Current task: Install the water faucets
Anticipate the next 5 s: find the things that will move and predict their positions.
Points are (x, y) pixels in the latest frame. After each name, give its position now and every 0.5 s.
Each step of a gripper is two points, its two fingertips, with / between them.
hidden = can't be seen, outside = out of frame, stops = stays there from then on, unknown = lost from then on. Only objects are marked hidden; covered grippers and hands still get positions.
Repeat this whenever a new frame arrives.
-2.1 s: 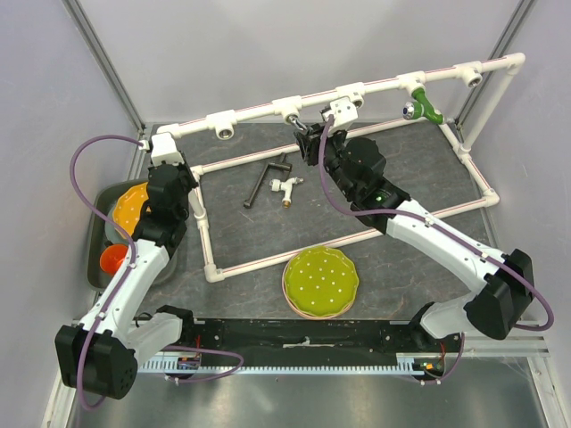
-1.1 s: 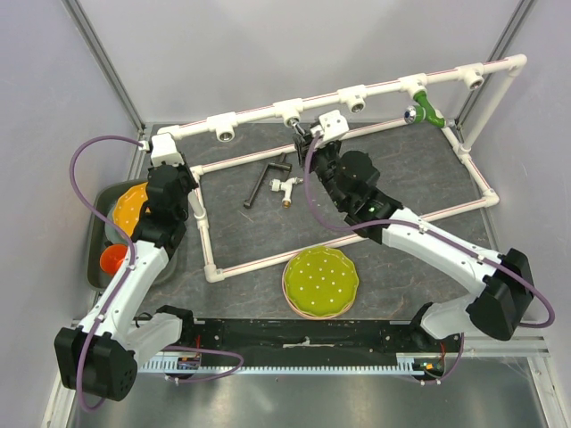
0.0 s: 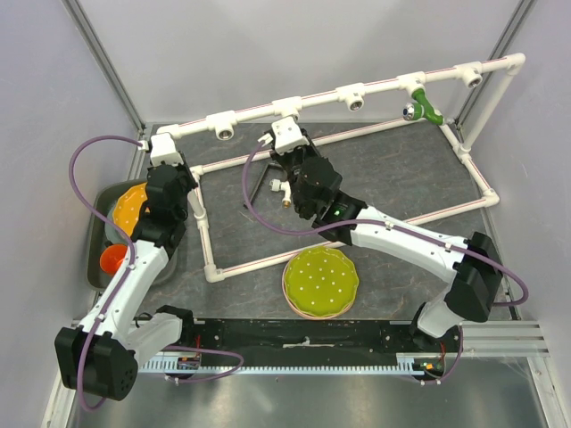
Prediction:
robot's right gripper: (293, 131)/(301, 127) (291, 130)/(300, 128) (291, 127)/(296, 130) (293, 122)/(296, 131) (310, 112)/(325, 126) (301, 138)/(338, 115) (304, 163)/(312, 133) (297, 139)/(297, 132) (295, 137)/(297, 131) (295, 131)/(302, 129) (297, 130)/(301, 132)

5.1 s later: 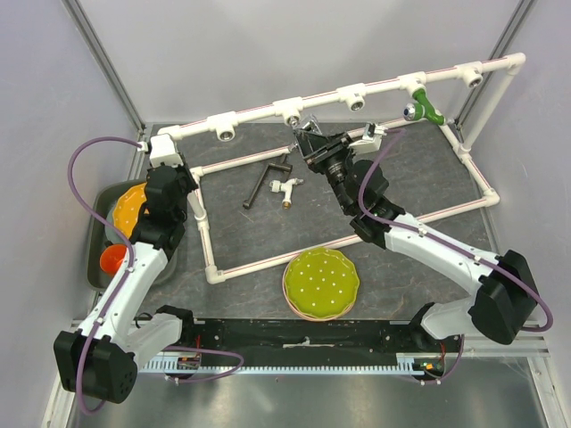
chrome faucet: (303, 130) (304, 136) (303, 139) (303, 140) (301, 140) (297, 140) stops
robot's right gripper: (298, 130)/(301, 133) (304, 126)/(309, 138) (321, 129)/(353, 128) (290, 173)/(314, 143) (291, 150)/(312, 127) (294, 136)/(302, 132) (294, 134)/(297, 137) (308, 115)/(298, 131) (309, 120)/(322, 128) (297, 159)/(327, 130) (310, 162)/(316, 129)

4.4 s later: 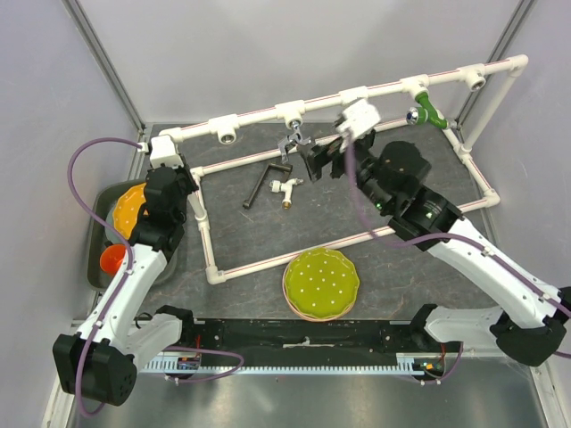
chrome faucet: (294, 140) (294, 140) (294, 140) (293, 138) (293, 132) (303, 129) (305, 133) (305, 136) (305, 136) (304, 137) (300, 137)
robot's right gripper: (300, 146)/(334, 123) (309, 165)/(319, 132) (302, 156)/(300, 127) (300, 136)/(300, 128) (298, 131)/(303, 127) (296, 130)/(300, 132) (314, 117)/(309, 135) (322, 126)/(345, 129) (293, 175)/(317, 145) (299, 153)/(311, 132) (301, 138)/(307, 135)

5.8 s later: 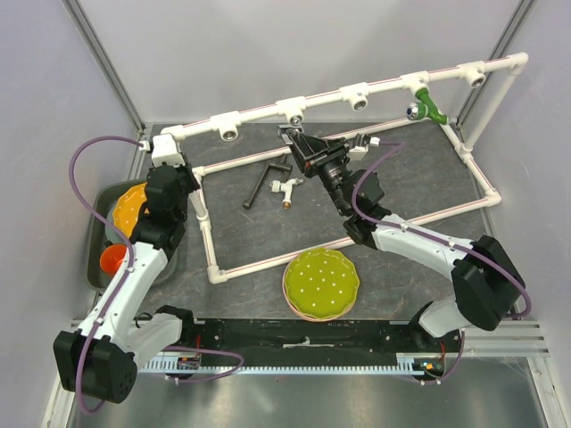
chrome faucet: (293, 134) (296, 140) (296, 141) (296, 141) (296, 141) (296, 139) (294, 136) (296, 130) (302, 129) stops
robot's right gripper: (290, 130)/(289, 134) (319, 115)/(311, 128) (307, 125)/(341, 115) (313, 167)/(328, 137) (306, 156)/(303, 130) (307, 138)/(305, 123) (305, 132)/(308, 122) (293, 134)/(304, 131) (288, 129)/(289, 134) (320, 116)/(322, 128) (323, 129)/(353, 126)

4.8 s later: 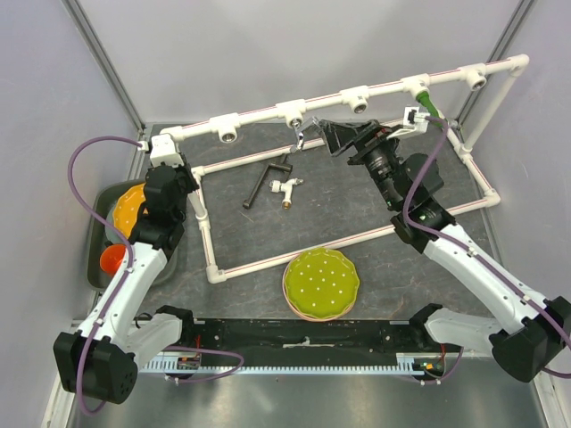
chrome faucet: (304, 131) (304, 134) (304, 137) (303, 139) (303, 139) (302, 139) (298, 138) (292, 137) (293, 138) stops
robot's right gripper: (322, 122)/(345, 125) (317, 120)/(350, 111) (315, 123)/(349, 116) (320, 148)/(353, 139) (301, 156)/(331, 129) (290, 151)/(316, 129) (290, 139)/(301, 134) (283, 132)/(288, 134) (294, 117)/(286, 128) (319, 124)/(326, 132) (316, 131)/(348, 125)

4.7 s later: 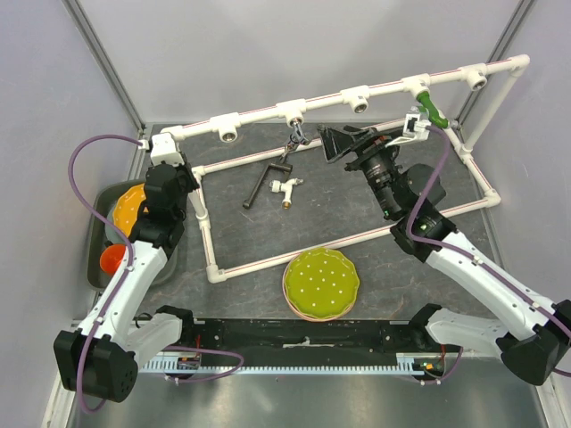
chrome faucet: (296, 140) (296, 140) (295, 138) (293, 134) (293, 135) (294, 136) (294, 136) (293, 135) (294, 131) (300, 129) (304, 132)
robot's right gripper: (320, 126)/(344, 127) (300, 136)/(326, 128) (301, 135)/(307, 135) (306, 134)/(305, 138) (327, 126)/(317, 141) (295, 137)/(329, 125) (296, 161)/(317, 129) (294, 143)/(301, 125) (297, 132)/(298, 132) stops

